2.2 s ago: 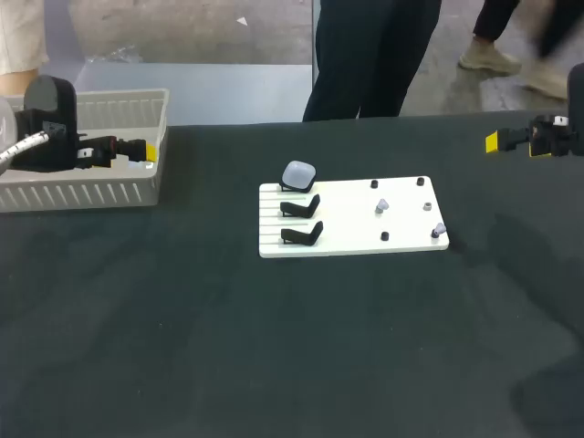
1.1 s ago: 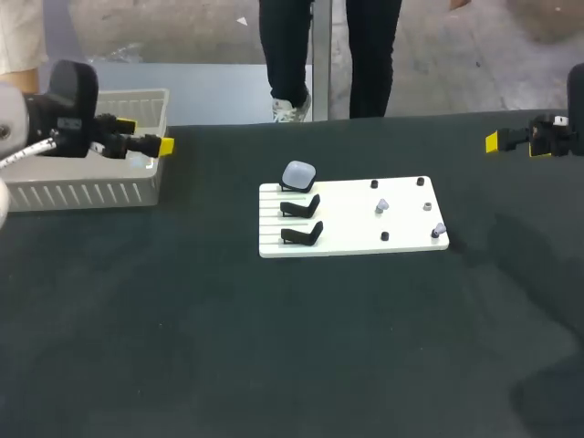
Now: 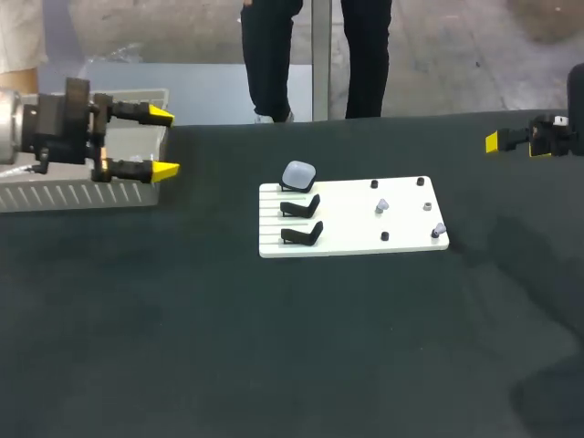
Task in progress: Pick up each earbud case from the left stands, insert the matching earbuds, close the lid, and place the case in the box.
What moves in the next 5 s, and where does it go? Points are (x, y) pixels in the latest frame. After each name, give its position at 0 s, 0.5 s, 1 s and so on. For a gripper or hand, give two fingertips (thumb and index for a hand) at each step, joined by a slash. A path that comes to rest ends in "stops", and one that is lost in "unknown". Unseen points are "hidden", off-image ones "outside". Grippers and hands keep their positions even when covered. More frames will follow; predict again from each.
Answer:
lavender earbud case: (299, 175) (299, 175) (299, 175) (299, 175) (299, 175) (299, 175) (299, 175) (299, 173) (297, 166) (294, 159) (304, 144)
human hand: (253, 0)/(248, 5) (285, 5)/(273, 12) (295, 8)/(281, 16) stops
robot's left gripper: (174, 122)/(177, 167) (217, 134)/(222, 174) (258, 141)/(262, 177) (279, 150)/(284, 183) (289, 157)/(295, 188) (299, 162)/(302, 187) (300, 168)/(302, 186) (302, 172)/(303, 186) (301, 176)/(302, 185) (299, 166)/(299, 174) (299, 139)/(299, 149)

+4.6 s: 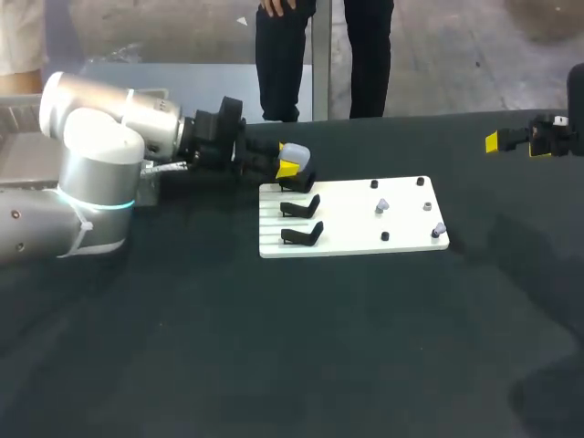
lavender earbud case: (294, 158) (306, 140) (319, 123) (332, 124) (338, 124) (340, 124) (337, 119) (330, 112) (332, 112) (330, 124) (322, 136)
robot's left gripper: (297, 160)/(297, 168) (300, 135)/(300, 144) (321, 124)/(322, 133) (337, 127)/(338, 137) (344, 123)/(345, 134) (344, 125)/(344, 135) (345, 128)/(345, 138) (334, 115)/(335, 126) (339, 116)/(339, 126) (341, 129)/(341, 140) (325, 143)/(326, 153)
robot's right gripper: (490, 148)/(531, 151) (484, 149)/(525, 151) (424, 146)/(465, 141) (374, 138)/(413, 133) (352, 136)/(390, 131) (351, 133)/(388, 129) (354, 121)/(391, 117) (389, 125)/(429, 117) (412, 164)/(454, 146) (428, 195)/(474, 174) (436, 217)/(483, 196)

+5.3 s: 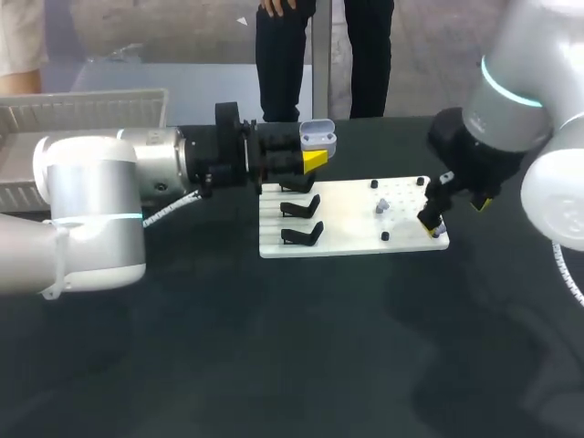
lavender earbud: (439, 230) (439, 230) (439, 230) (439, 230) (439, 230) (439, 230) hidden hidden (428, 155) stops
robot's right gripper: (431, 231)/(476, 207) (426, 247)/(464, 225) (431, 241)/(455, 226) (435, 237)/(452, 227) (434, 238)/(452, 229) (434, 236)/(452, 229) (440, 237)/(448, 233) (438, 223)/(447, 219) (425, 168)/(434, 164) (423, 156)/(433, 152) (433, 157)/(444, 154)

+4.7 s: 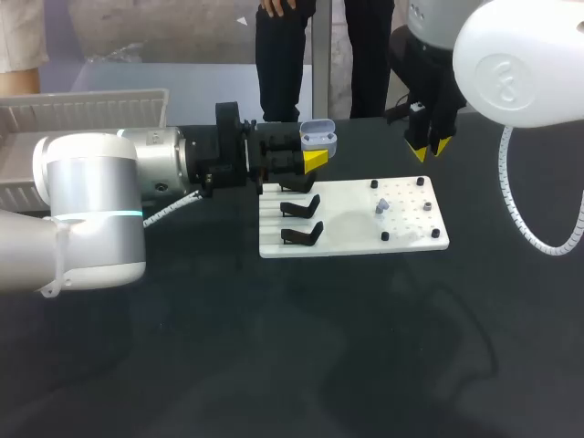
lavender earbud: (427, 150) (425, 153) (401, 147) (388, 141) (362, 125) (335, 113) (328, 122) (324, 128) (324, 130) (324, 133) (324, 136)
human hand: (294, 9)/(280, 16) (294, 8)/(280, 15) (291, 4)/(277, 12) (287, 2)/(274, 11) (279, 1)/(269, 8) (272, 0)/(264, 5) (275, 2)/(265, 9) (279, 4)/(268, 13) (279, 4)/(268, 13) outside outside
robot's right gripper: (423, 156)/(433, 152) (426, 159)/(438, 158) (392, 152)/(403, 155) (390, 148)/(401, 152) (358, 116)/(368, 120) (333, 117)/(344, 120) (324, 128)/(335, 131) (323, 130)/(333, 132) (323, 131)/(333, 134) (323, 134)/(333, 136) (323, 139)/(333, 141)

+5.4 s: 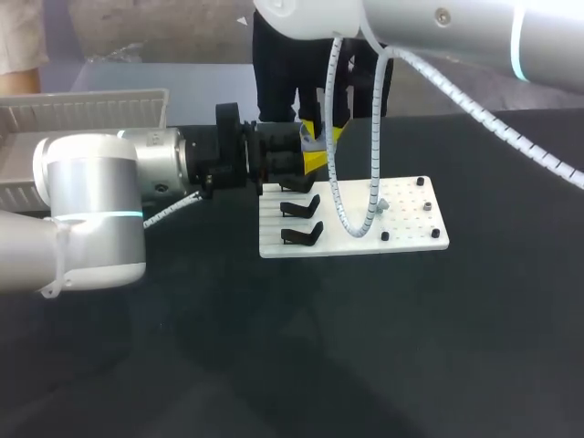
robot's right gripper: (321, 138)/(334, 141) (311, 129)/(331, 134) (316, 132)/(376, 139) (345, 147)/(415, 155) (350, 148)/(418, 160) (374, 176)/(434, 193) (371, 201)/(425, 217) (363, 198)/(411, 213) (372, 203)/(402, 213) (372, 207)/(395, 215) (374, 207)/(394, 214)

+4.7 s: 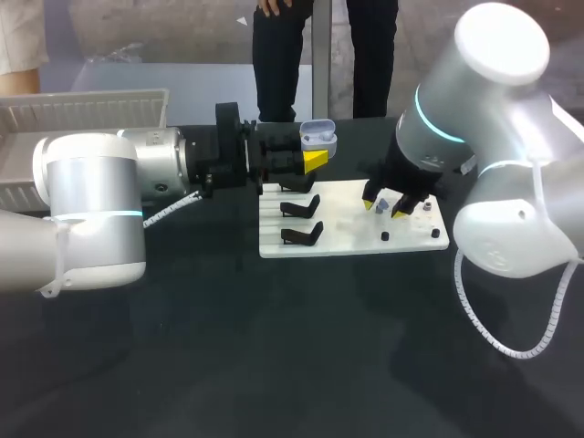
lavender earbud: (382, 205) (382, 205) (382, 205) (382, 206) (386, 203) (397, 196) (394, 177) (372, 157) (351, 145) (339, 136) (328, 128)
robot's right gripper: (372, 207)/(393, 215) (373, 208)/(393, 215) (374, 207)/(390, 213) (378, 210)/(387, 213) (381, 202)/(389, 205) (398, 202)/(407, 205) (397, 187)/(407, 186) (366, 161)/(376, 157) (341, 148)/(350, 143) (339, 144)/(348, 139) (319, 130)/(327, 124)

